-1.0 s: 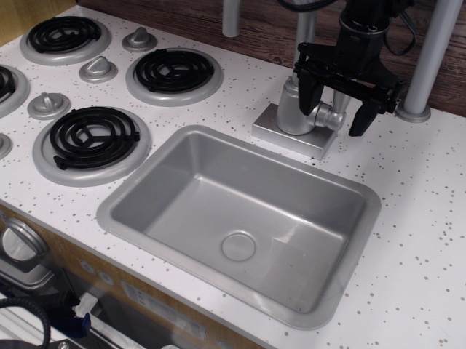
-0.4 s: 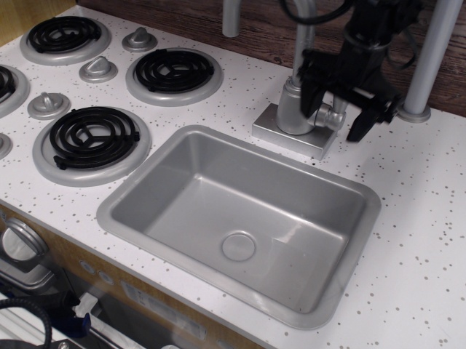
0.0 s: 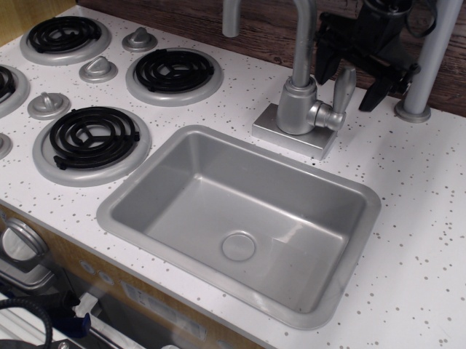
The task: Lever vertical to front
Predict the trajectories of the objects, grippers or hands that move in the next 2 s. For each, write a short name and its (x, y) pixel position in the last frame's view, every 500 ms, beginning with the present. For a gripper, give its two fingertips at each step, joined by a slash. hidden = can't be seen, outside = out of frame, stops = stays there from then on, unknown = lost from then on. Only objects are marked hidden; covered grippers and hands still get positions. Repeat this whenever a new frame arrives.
silver faucet lever: (341, 97) (341, 97) (341, 97) (337, 103) (329, 123)
black robot gripper: (320, 84)/(364, 111) (324, 85)/(357, 105) (328, 86)/(351, 100) (323, 99)/(344, 110) (320, 133)/(334, 139)

